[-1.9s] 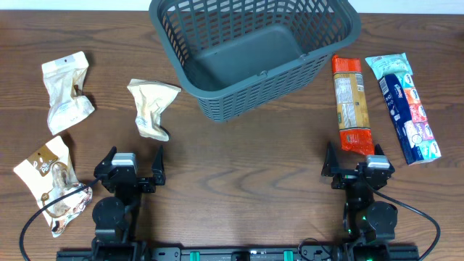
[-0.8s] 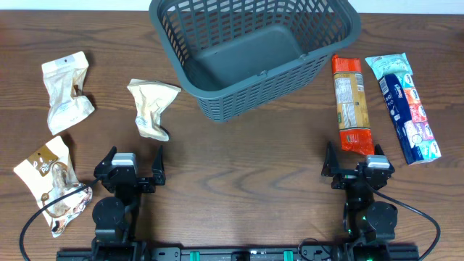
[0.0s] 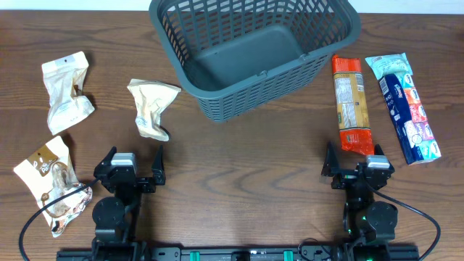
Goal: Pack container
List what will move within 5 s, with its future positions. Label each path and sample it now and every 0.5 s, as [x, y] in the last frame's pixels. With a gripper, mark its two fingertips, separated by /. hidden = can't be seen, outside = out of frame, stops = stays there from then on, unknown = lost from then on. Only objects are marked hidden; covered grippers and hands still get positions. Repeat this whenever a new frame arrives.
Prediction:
robot's left gripper: [117, 149]/[156, 148] [110, 141]/[149, 138] [111, 97]/[152, 92] [103, 76]/[149, 72] [115, 86]/[142, 83] [144, 63]/[145, 63] [182, 33]/[182, 33] [210, 69]/[211, 69] [209, 69]/[210, 69] [206, 67]/[207, 67] [203, 62]/[204, 62]
robot's right gripper: [333, 143]/[373, 146] [340, 138]/[380, 142] [352, 97]/[397, 99] [368, 65]/[418, 65] [386, 70]/[398, 70] [397, 51]/[397, 51] [401, 35]/[401, 35] [396, 43]/[396, 43] [394, 48]/[394, 48] [393, 38]/[393, 38] [393, 21]/[393, 21]

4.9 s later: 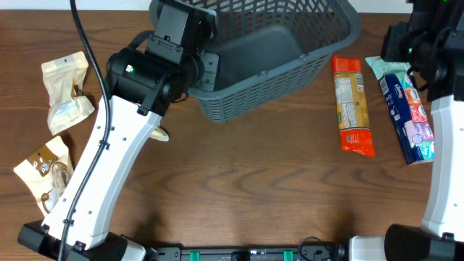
grey plastic basket: [254, 52] [254, 52] [254, 52] [254, 52] [254, 52] [254, 52] [252, 50] [257, 49] [261, 49] [265, 49] [268, 49]
robot's left gripper: [203, 62]/[204, 62] [196, 62]/[197, 62] [169, 89]/[170, 89] [195, 100]/[195, 101] [200, 114]/[200, 114] [209, 117]/[209, 117] [194, 109]/[194, 109] [191, 105]/[192, 105] [182, 102]/[183, 102] [180, 97]/[180, 97] [171, 98]/[185, 99]
robot's right gripper: [393, 29]/[393, 29] [373, 4]/[373, 4] [338, 11]/[338, 11] [333, 26]/[333, 26] [331, 29]/[331, 29] [331, 30]/[331, 30] [331, 36]/[331, 36] [325, 46]/[325, 46] [307, 54]/[307, 54] [306, 63]/[306, 63] [298, 59]/[304, 57]

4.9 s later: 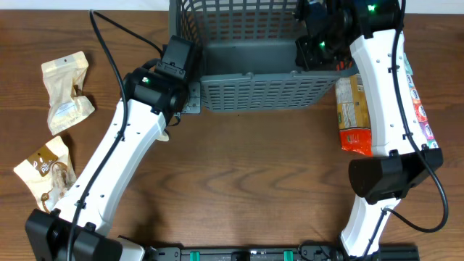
grey plastic basket: [268, 49] [268, 49] [268, 49] [268, 49] [268, 49] [267, 49] [267, 49] [262, 49] [252, 49] [246, 49] [245, 49]
robot's left gripper: [174, 98]/[184, 98] [157, 98]/[174, 98] [146, 94]/[168, 95] [137, 73]/[162, 76] [131, 74]/[156, 77] [130, 78]/[156, 81] [130, 78]/[156, 81] [130, 81]/[156, 84] [130, 81]/[155, 84] [130, 81]/[155, 84] [117, 81]/[151, 83]
robot's right gripper: [299, 60]/[302, 59] [308, 46]/[314, 44] outside outside [404, 16]/[404, 16] [376, 30]/[376, 30] [362, 31]/[362, 31] [353, 30]/[353, 30] [343, 29]/[343, 29] [339, 29]/[339, 28] [354, 27]/[375, 27]

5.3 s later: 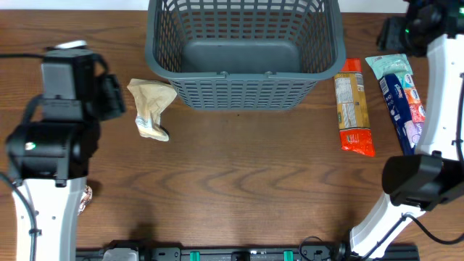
orange spaghetti packet: [352, 105] [352, 105] [352, 105] [352, 105] [354, 99] [331, 72] [306, 44] [281, 16] [263, 35] [246, 57] [244, 63]
robot's left gripper: [66, 96]/[104, 86] [51, 108]/[91, 93] [56, 111]/[95, 97] [58, 112]/[97, 98] [58, 112]/[97, 98] [58, 112]/[97, 98] [59, 113]/[97, 99] [60, 119]/[99, 105] [60, 119]/[99, 106] stops
robot's right gripper: [384, 43]/[411, 47] [351, 95]/[376, 100] [344, 96]/[371, 95] [338, 104]/[363, 103] [351, 99]/[352, 99] [359, 73]/[361, 73] [390, 5]/[392, 5] [280, 6]/[281, 4] [255, 39]/[255, 37] [247, 57]/[256, 25] [289, 1]/outside

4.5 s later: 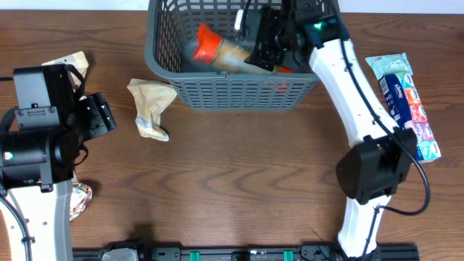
blue tissue multipack: [410, 118] [410, 118] [410, 118] [410, 118] [410, 118] [410, 118] [410, 118] [411, 100] [414, 77] [414, 12] [271, 16]
robot's right gripper: [247, 56]/[257, 21] outside [404, 47]/[451, 32] [446, 85]/outside [415, 98]/[446, 95] [406, 102]/[437, 100] [395, 108]/[424, 108] [391, 109]/[407, 110] [389, 84]/[402, 83] outside [233, 12]/outside

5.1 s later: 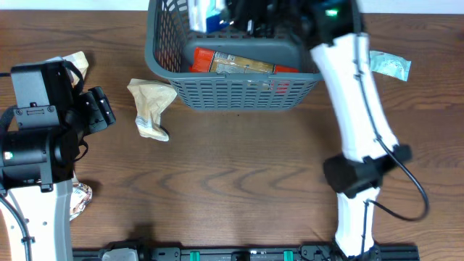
blue tissue multipack: [243, 17] [258, 30] [267, 42] [257, 49] stops
robot's right gripper: [225, 20]/[226, 2] [249, 39]/[254, 27] [253, 51]/[264, 29] [246, 22]/outside outside outside/[454, 11] [407, 1]/[405, 38] [403, 23]/[394, 55] [400, 40]/[392, 70] [399, 49]/[391, 75] [395, 55]/[387, 78]

